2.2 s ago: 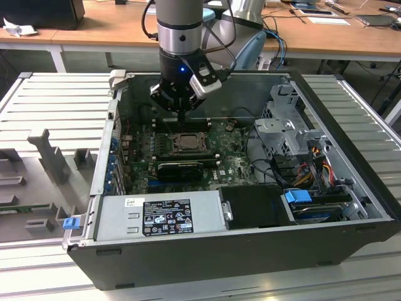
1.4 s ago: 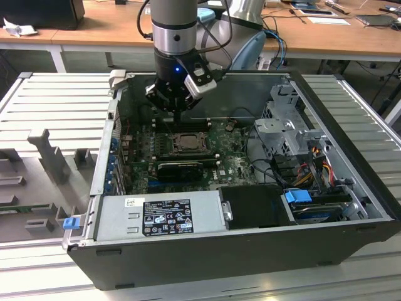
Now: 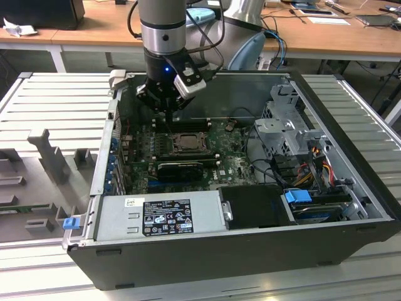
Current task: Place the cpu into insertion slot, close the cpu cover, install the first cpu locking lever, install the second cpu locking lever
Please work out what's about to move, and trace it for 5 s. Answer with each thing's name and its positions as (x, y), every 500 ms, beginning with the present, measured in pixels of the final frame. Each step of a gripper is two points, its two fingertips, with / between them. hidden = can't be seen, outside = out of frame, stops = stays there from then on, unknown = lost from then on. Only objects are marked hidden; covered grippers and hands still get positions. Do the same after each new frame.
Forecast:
first metal cpu locking lever: (167, 127) (167, 127) (167, 127) (167, 127) (167, 127) (167, 127) (167, 127) (168, 126) (169, 126) (171, 126) (177, 126)
gripper: (169, 124)/(169, 124) (167, 124)/(166, 124) (166, 124)/(166, 124) (163, 125)/(163, 125) (159, 125)/(159, 125) (155, 125)/(155, 125) (155, 122)/(155, 122) (158, 121)/(158, 121) (165, 120)/(165, 120) (167, 121)/(167, 121) (169, 121)/(168, 121)

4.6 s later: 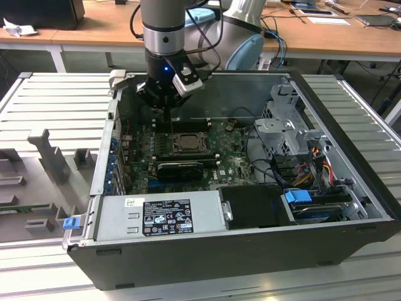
first metal cpu locking lever: (172, 125) (178, 126) (185, 127) stops
gripper: (167, 121)/(167, 121) (169, 121)/(169, 121) (172, 121)/(172, 121) (176, 122)/(176, 122) (178, 121)/(178, 121) (179, 122)/(179, 122) stops

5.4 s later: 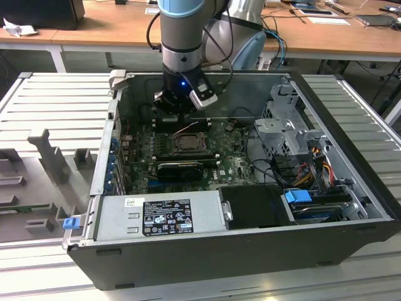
gripper: (181, 124)/(181, 124) (184, 123)/(183, 123) (187, 122)/(187, 122) (189, 123)/(189, 123) (190, 125)/(190, 126) (191, 126)/(191, 126) (192, 127)/(192, 127) (192, 127)/(192, 127) (193, 128)/(193, 128) stops

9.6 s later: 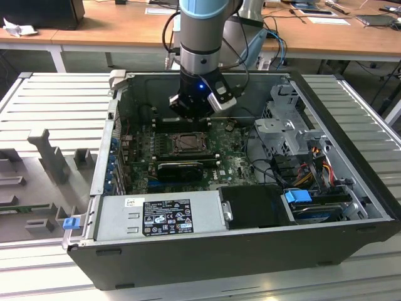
gripper: (195, 129)/(195, 129) (195, 126)/(195, 126) (195, 129)/(195, 129) (196, 131)/(196, 131) (196, 129)/(196, 129) (197, 131)/(196, 131) (197, 135)/(197, 135) (197, 135)/(197, 135) (197, 139)/(197, 139) (198, 143)/(197, 143) (198, 145)/(197, 145)

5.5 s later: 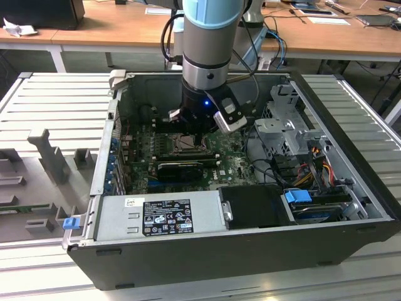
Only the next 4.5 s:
gripper: (197, 144)/(197, 144) (197, 144)/(197, 144) (197, 144)/(197, 144) (194, 146)/(194, 146) (193, 146)/(192, 146) (192, 146)/(192, 146) (190, 146)/(190, 146) (189, 146)/(189, 146) (188, 146)/(188, 146) (185, 147)/(185, 147)

